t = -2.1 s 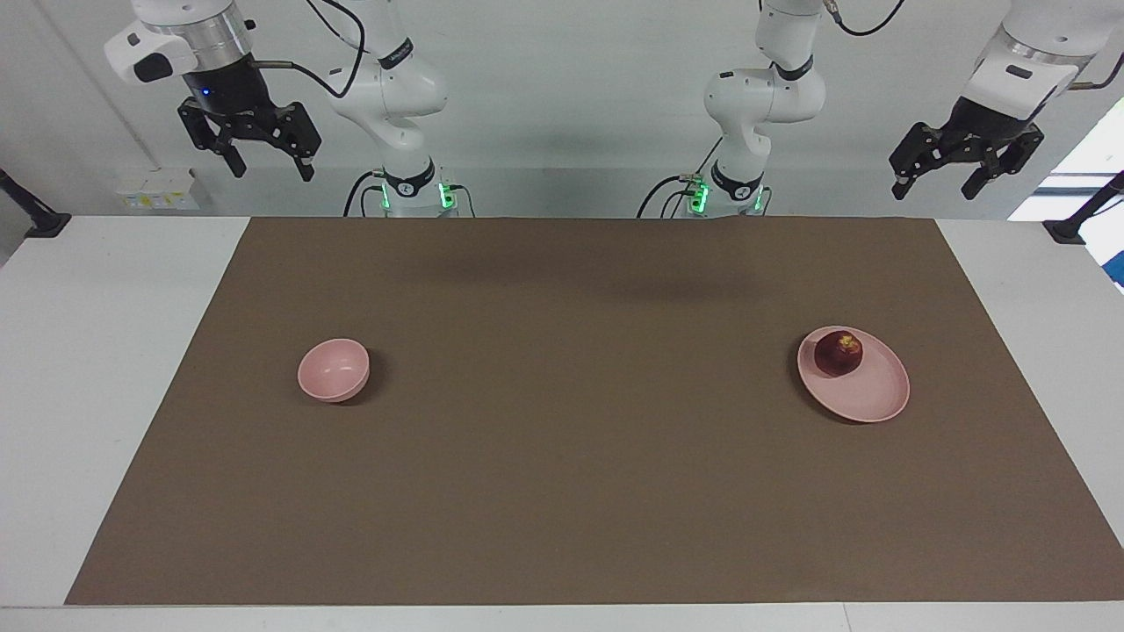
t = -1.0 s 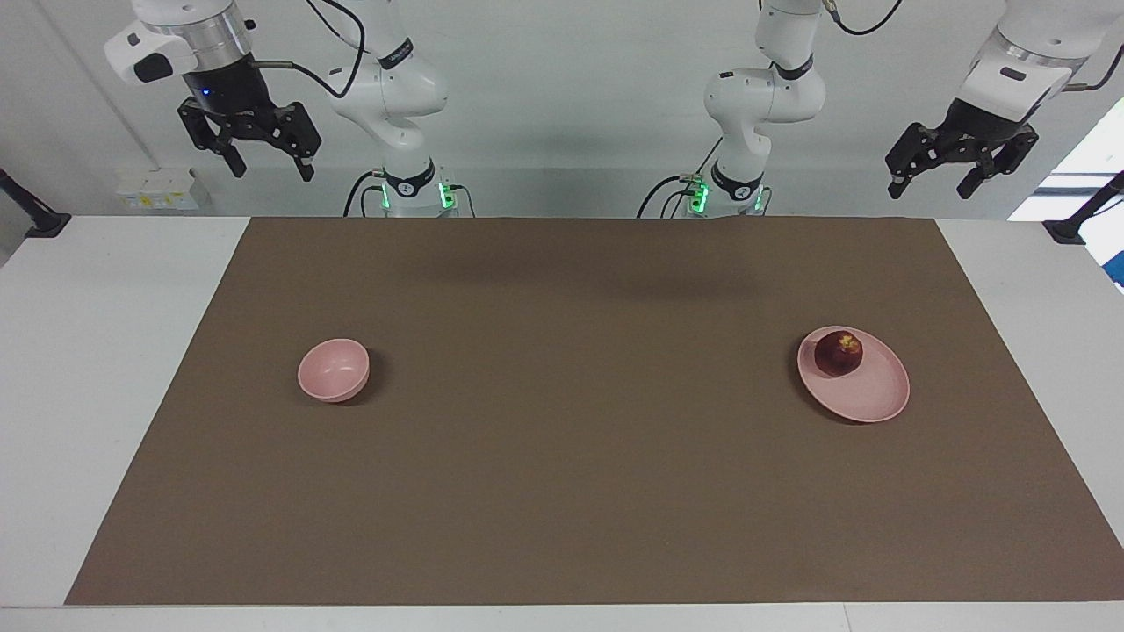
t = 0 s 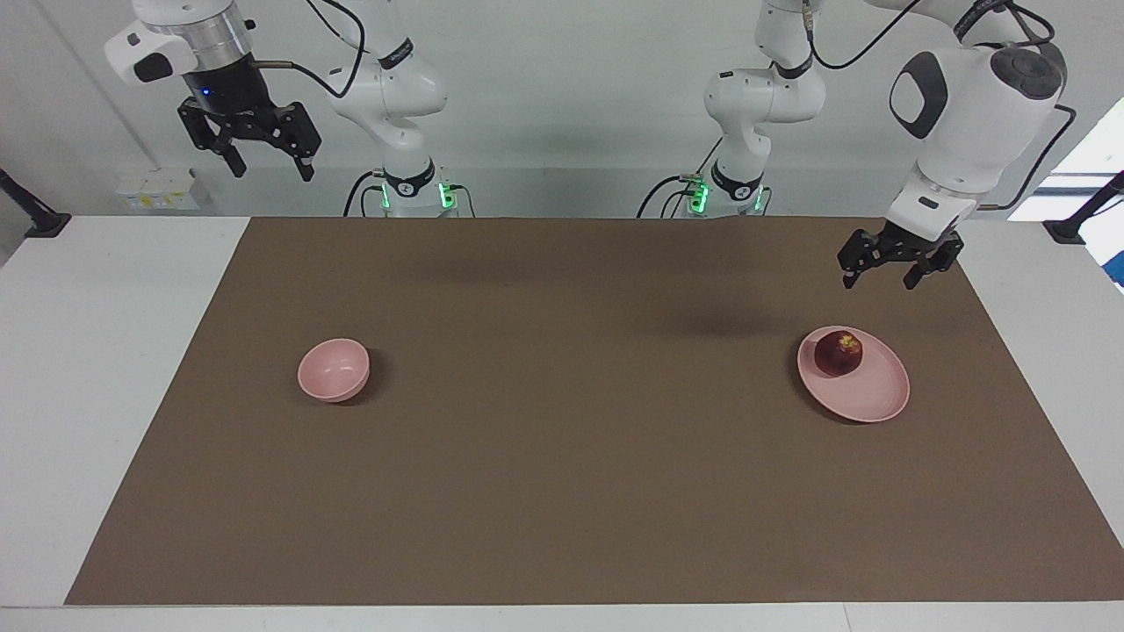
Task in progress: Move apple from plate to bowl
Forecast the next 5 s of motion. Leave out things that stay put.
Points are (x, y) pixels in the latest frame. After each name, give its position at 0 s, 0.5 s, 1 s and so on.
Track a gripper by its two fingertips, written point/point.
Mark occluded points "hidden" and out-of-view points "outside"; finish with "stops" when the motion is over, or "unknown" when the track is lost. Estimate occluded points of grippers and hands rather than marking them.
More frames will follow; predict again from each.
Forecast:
dark red apple: (838, 353) (838, 353) (838, 353) (840, 353) (818, 345) (780, 328) (728, 303) (671, 275) (622, 269) (596, 274) (585, 269)
robot's left gripper: (850, 284)/(907, 285) (838, 323)/(891, 324) (824, 346)/(873, 346) (824, 357)/(865, 356) (826, 361)/(862, 361) (787, 334)/(818, 339) (723, 300)/(748, 311) (667, 269)/(686, 285) (622, 260)/(641, 276) (590, 267)/(609, 283) (576, 261)/(597, 279)
robot's right gripper: (243, 173)/(307, 176) (243, 173)/(307, 176) (243, 173)/(307, 176) (243, 173)/(307, 176) (258, 174)/(322, 176) (334, 217)/(393, 217) (403, 237)/(450, 242) (477, 248)/(511, 266) (540, 255)/(555, 291) (565, 252)/(575, 296) (569, 251)/(579, 295)

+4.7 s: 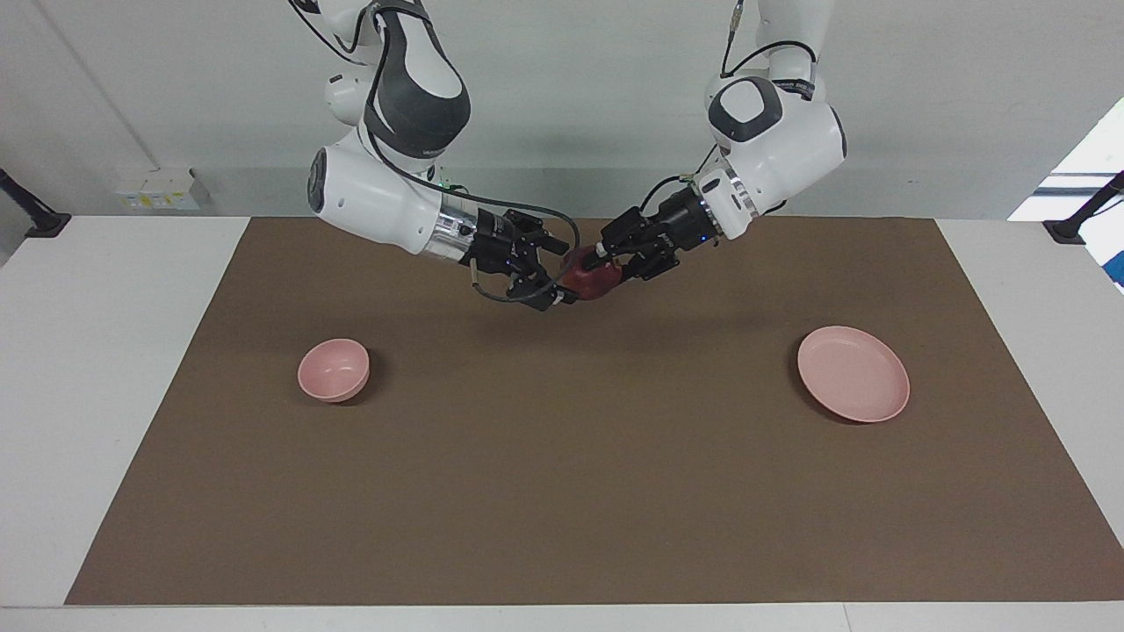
dark red apple: (588, 274) (582, 265) (580, 260) (580, 260) (570, 262) (535, 276) (454, 305) (370, 337) (332, 362) (328, 371) (328, 374)
robot's left gripper: (586, 265)/(606, 282) (572, 260)/(593, 277) (569, 257)/(590, 275) (569, 257)/(590, 274) (584, 259)/(618, 284) (651, 293)/(694, 309) (745, 319)/(798, 324) (825, 291)/(886, 296) (860, 215)/(924, 219) (867, 196)/(930, 200) (889, 195)/(953, 201)
robot's right gripper: (566, 252)/(575, 297) (573, 249)/(583, 293) (581, 251)/(591, 286) (581, 250)/(591, 286) (579, 250)/(589, 284) (538, 266)/(554, 295) (457, 300)/(488, 315) (345, 340)/(387, 340) (316, 369)/(359, 363) (312, 376)/(353, 370) (313, 378)/(354, 372)

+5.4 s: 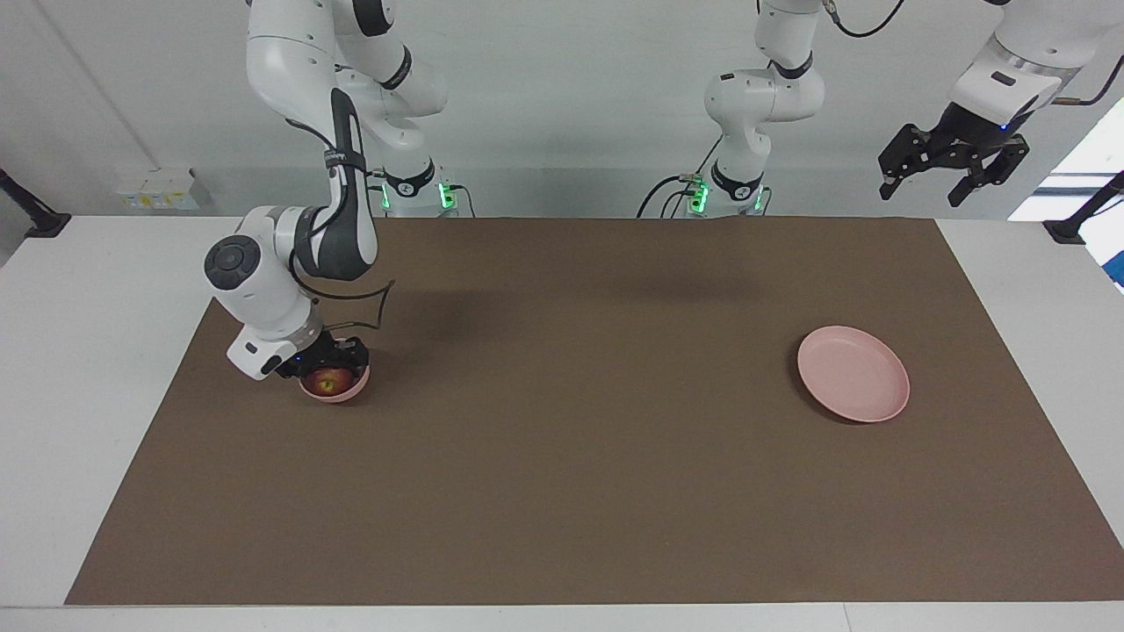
robot's right gripper: (315, 380)/(355, 374) (316, 384)/(356, 378) (317, 384)/(357, 378) (316, 384)/(358, 378) (311, 384)/(360, 376) (303, 378)/(355, 373) (293, 324)/(348, 327) (294, 268)/(353, 273) (265, 184)/(327, 191) (260, 168)/(325, 171) (244, 166)/(308, 169)

